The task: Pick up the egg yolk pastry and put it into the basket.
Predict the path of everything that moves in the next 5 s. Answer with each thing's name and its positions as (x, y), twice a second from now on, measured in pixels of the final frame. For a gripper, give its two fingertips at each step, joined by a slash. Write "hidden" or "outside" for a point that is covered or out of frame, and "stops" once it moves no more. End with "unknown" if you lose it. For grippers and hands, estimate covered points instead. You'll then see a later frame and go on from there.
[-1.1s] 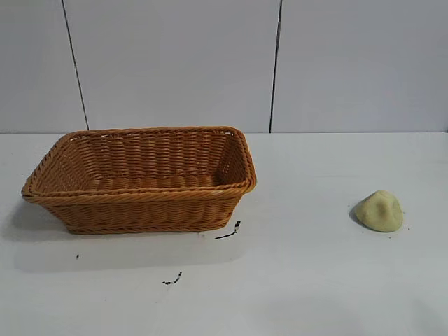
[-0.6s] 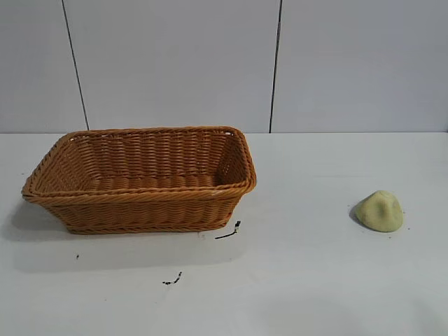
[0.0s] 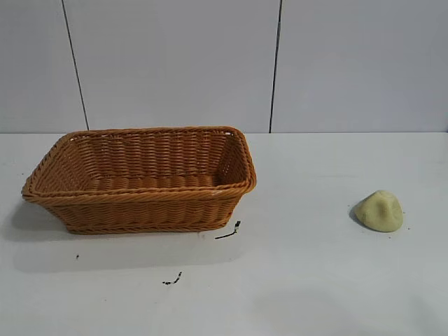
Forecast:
pale yellow egg yolk pastry: (379, 211) (379, 211) (379, 211) (379, 211) (379, 211) (379, 211) (380, 211) (381, 211) (383, 201) (386, 147) (361, 83)
black robot gripper: outside outside outside (369, 170)/(436, 164) (354, 204)/(416, 195) (352, 215)/(412, 205) (355, 218)/(410, 208) (371, 219)/(403, 209) (377, 209)/(401, 200) (382, 156)/(404, 145) (355, 92)/(379, 80)

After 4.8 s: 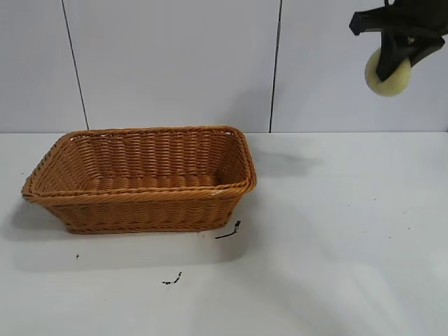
pale yellow egg yolk pastry: (388, 72) (304, 107) (220, 142) (152, 172) (150, 183) stops
black robot gripper: (382, 81)/(406, 69) (298, 116)/(320, 105) (215, 151)/(235, 141) (146, 172)/(172, 161) (138, 134)/(196, 118) (267, 104)/(321, 97) (358, 84)/(411, 82) (413, 64)/(435, 61) (441, 54)/(447, 50) outside outside

